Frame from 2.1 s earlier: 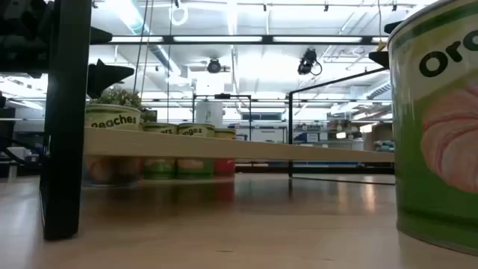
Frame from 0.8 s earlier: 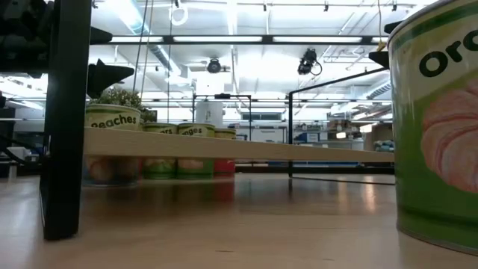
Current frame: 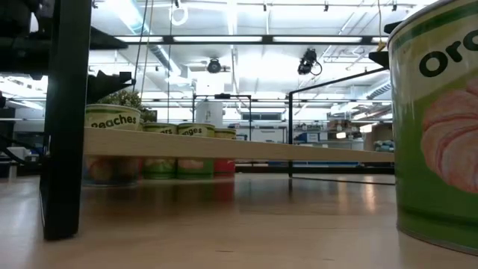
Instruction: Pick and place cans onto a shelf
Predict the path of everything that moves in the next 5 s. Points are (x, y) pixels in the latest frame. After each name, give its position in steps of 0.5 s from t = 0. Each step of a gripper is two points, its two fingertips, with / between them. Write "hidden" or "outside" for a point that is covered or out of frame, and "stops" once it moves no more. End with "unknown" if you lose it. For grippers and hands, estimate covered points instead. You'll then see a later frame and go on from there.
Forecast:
robot's left gripper: (137, 85)/(131, 50) (145, 68)/(138, 36) (180, 95)/(190, 75) (211, 106)/(225, 91) (207, 125)/(227, 113) (208, 126)/(228, 117) (219, 128)/(236, 119) (220, 127)/(235, 120) (216, 129)/(226, 124) (218, 114)/(225, 109) (195, 114)/(195, 109)

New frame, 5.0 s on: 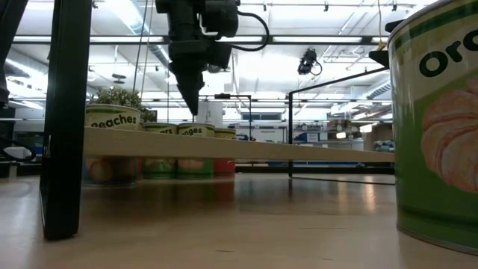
green oranges can: (196, 151) (196, 151) (196, 151) (196, 151) (196, 151) (196, 151) (199, 142) (221, 102) (256, 94) (264, 103) (263, 111)
robot's left gripper: (195, 114)/(195, 109) (195, 116)/(196, 110) (188, 123)/(187, 120) (190, 123)/(189, 122) (189, 135)/(188, 136) (194, 139)/(195, 140) (191, 138)/(191, 138) (216, 92)/(225, 81) (248, 92)/(265, 78) (253, 106)/(269, 91) (252, 114)/(265, 104)

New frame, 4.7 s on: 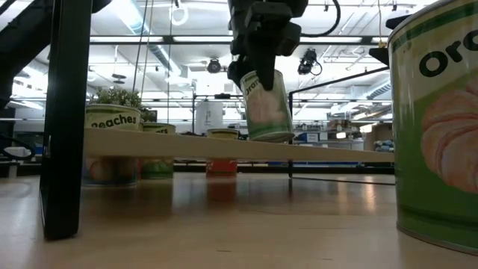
green oranges can: (267, 106) (260, 114) stops
robot's left gripper: (254, 105)/(268, 90) (253, 115)/(265, 105) (255, 114)/(265, 105) (260, 114)/(269, 104) (259, 113)/(267, 108) (268, 112)/(275, 107) (272, 111)/(284, 104) (289, 105)/(297, 100) (298, 100)/(302, 98) (324, 58)/(336, 50) (311, 50)/(324, 40)

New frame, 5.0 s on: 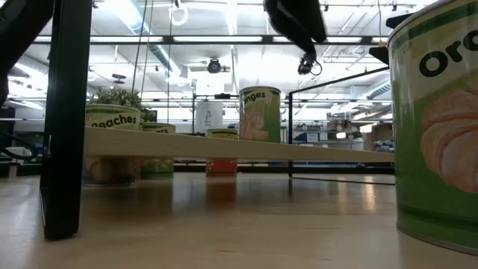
green oranges can: (260, 115) (260, 115) (260, 115) (260, 115) (260, 115) (260, 115) (260, 115) (263, 116) (276, 120) stops
robot's left gripper: (311, 50)/(324, 40) (307, 40)/(319, 34) (294, 10)/outside (254, 5)/outside (215, 5)/outside (191, 9)/outside (166, 4)/outside (166, 3)/outside (166, 5)/outside (166, 8)/outside (166, 11)/outside
robot's right gripper: (382, 24)/(366, 51) (382, 23)/(366, 50) (383, 7)/(367, 37) (356, 1)/(346, 26) outside/(303, 19) (250, 45)/(256, 55) (222, 63)/(229, 70) (240, 97)/(243, 89) (282, 99)/(283, 83) (243, 83)/(248, 71) (253, 102)/(257, 88)

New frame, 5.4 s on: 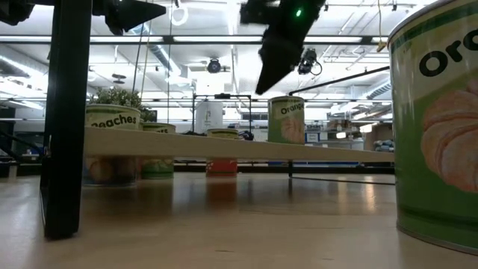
green oranges can: (447, 127) (447, 127) (447, 127) (448, 127) (452, 127) (456, 127) (424, 98) (367, 63) (349, 91) (352, 112) (347, 115)
robot's left gripper: (166, 12)/outside (166, 14)/outside (166, 13)/outside (166, 15)/outside (166, 21)/outside (166, 22)/outside (166, 23)/outside (166, 29)/outside (165, 33)/outside stops
robot's right gripper: (257, 93)/(261, 81) (278, 23)/(265, 54) (329, 8)/(305, 65) (383, 42)/(341, 81) outside/(398, 106) outside/(423, 106) (439, 49)/(370, 86) (355, 31)/(314, 47) (358, 74)/(324, 77) (359, 105)/(329, 107) (354, 111)/(318, 106)

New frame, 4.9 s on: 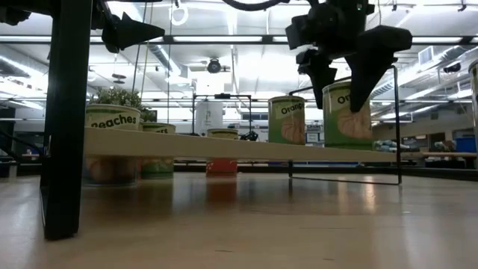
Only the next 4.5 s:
robot's left gripper: (165, 34)/outside (165, 34)/outside (165, 37)/(164, 3) (165, 38)/(163, 5) (164, 41)/(163, 8) stops
robot's right gripper: (354, 112)/(320, 108) (345, 107)/(308, 96) (327, 82)/(299, 76) (347, 7)/(326, 46) outside/(437, 73) outside outside outside outside outside

